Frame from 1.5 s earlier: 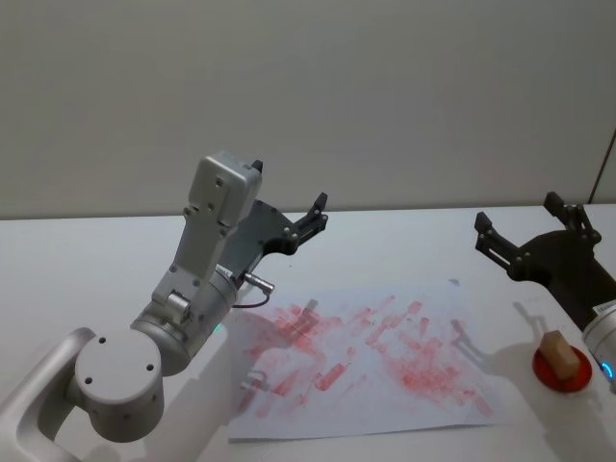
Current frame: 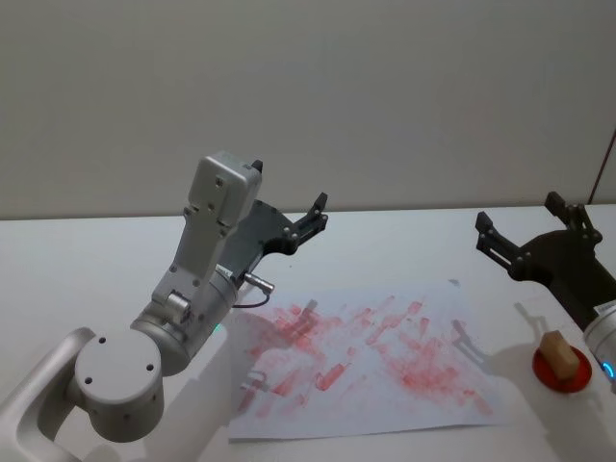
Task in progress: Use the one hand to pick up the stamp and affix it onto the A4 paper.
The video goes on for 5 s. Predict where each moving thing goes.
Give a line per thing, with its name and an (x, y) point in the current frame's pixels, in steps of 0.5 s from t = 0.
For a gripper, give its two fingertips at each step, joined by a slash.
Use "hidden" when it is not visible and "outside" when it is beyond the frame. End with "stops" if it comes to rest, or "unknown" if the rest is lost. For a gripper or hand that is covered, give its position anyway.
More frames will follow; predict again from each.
tan rectangular stamp: (558, 355) (558, 355) (558, 355) (558, 355) (558, 355) (558, 355) (557, 355) (545, 340) (514, 311) (458, 286) (425, 300)
robot's right gripper: (484, 218)/(548, 199) (513, 246)/(579, 230) (551, 292)/outside (545, 325)/(613, 313) (537, 346)/(602, 333) (531, 348)/(585, 336) (543, 346)/(566, 340) (546, 344)/(560, 340) (506, 299)/(520, 293) (442, 273)/(454, 267) (412, 297)/(423, 291)

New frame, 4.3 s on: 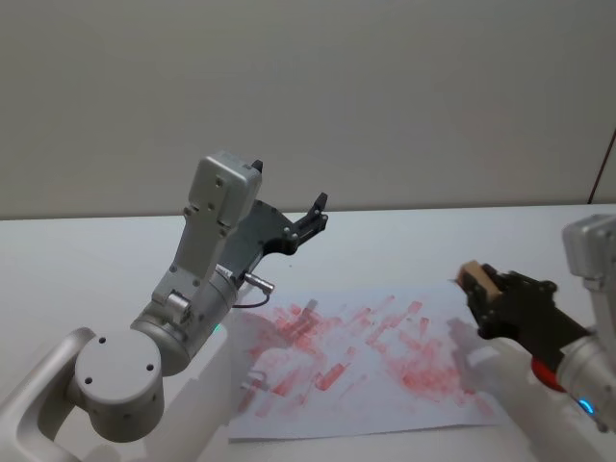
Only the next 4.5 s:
tan rectangular stamp: (478, 283) (427, 292) (421, 312) (416, 329) (414, 328) (448, 296) (490, 256) (535, 308) (562, 344) (572, 355)
robot's right gripper: (469, 277)/(482, 271) (418, 285)/(430, 279) (409, 312)/(419, 307) (406, 325)/(417, 319) (404, 325)/(414, 318) (417, 270)/(428, 264) (482, 247)/(495, 243) (536, 299)/(551, 296) (552, 338)/(566, 335) (564, 348)/(578, 344)

